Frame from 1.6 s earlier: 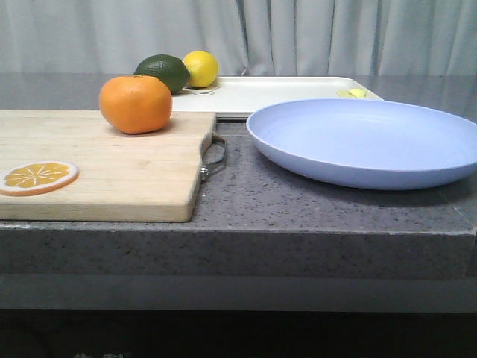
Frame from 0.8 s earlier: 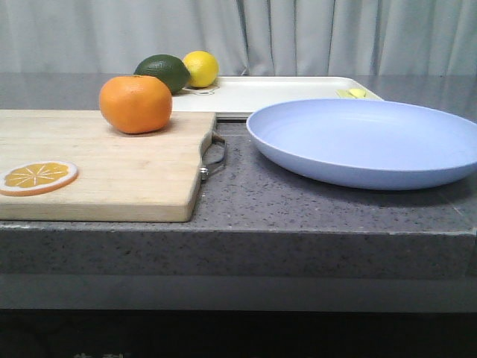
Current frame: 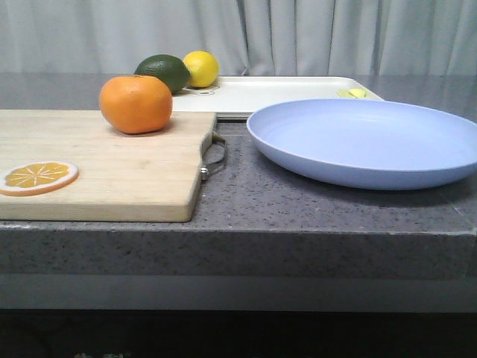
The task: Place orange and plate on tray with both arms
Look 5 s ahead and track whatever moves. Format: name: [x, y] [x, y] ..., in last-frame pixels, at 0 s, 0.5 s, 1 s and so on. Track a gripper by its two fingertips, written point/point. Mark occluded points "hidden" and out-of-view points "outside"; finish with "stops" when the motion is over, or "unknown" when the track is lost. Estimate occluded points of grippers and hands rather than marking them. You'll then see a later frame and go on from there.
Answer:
whole orange: [136, 104] [136, 104] [136, 104] [136, 104] [136, 104] [136, 104] [171, 78] [217, 57] [315, 96] [344, 117] [345, 119]
robot's left gripper: outside outside outside outside [82, 30]/[135, 37] [132, 83]/[177, 94] [133, 97]/[171, 107] [215, 49]/[256, 58] [325, 89]/[371, 103] [340, 104]/[392, 121] [345, 28]/[410, 33]

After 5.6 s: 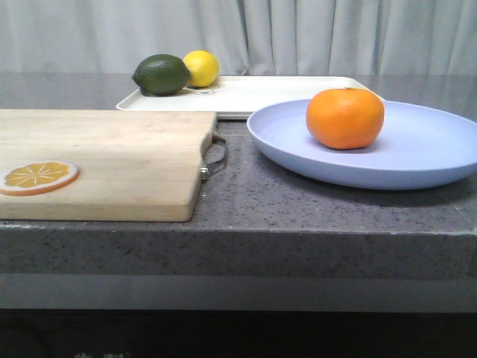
whole orange: [345, 119] [345, 119] [345, 119] [341, 118] [333, 116] [333, 118] [314, 91] [254, 34] [239, 57] [232, 81] [231, 82]
light blue plate: [367, 143] [367, 143] [367, 143] [364, 142] [358, 140] [357, 134] [342, 91] [280, 38] [265, 63] [260, 88] [260, 89]
robot's right gripper: outside outside outside [450, 100]/outside [455, 124]/[472, 139] [461, 128]/[466, 132] [450, 84]/[454, 88] [362, 45]/[365, 48] [340, 83]/[343, 86] [327, 76]/[343, 91] [360, 5]/[385, 17]

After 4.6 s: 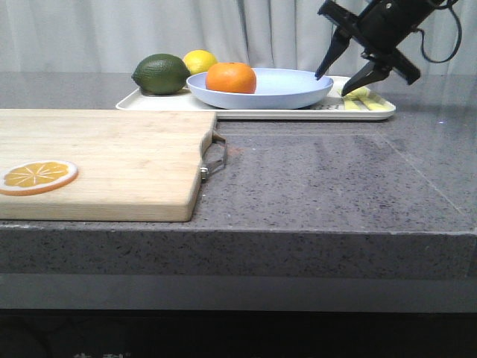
robot's right gripper: [331, 72]/[351, 89] outside outside outside outside outside outside outside outside outside outside

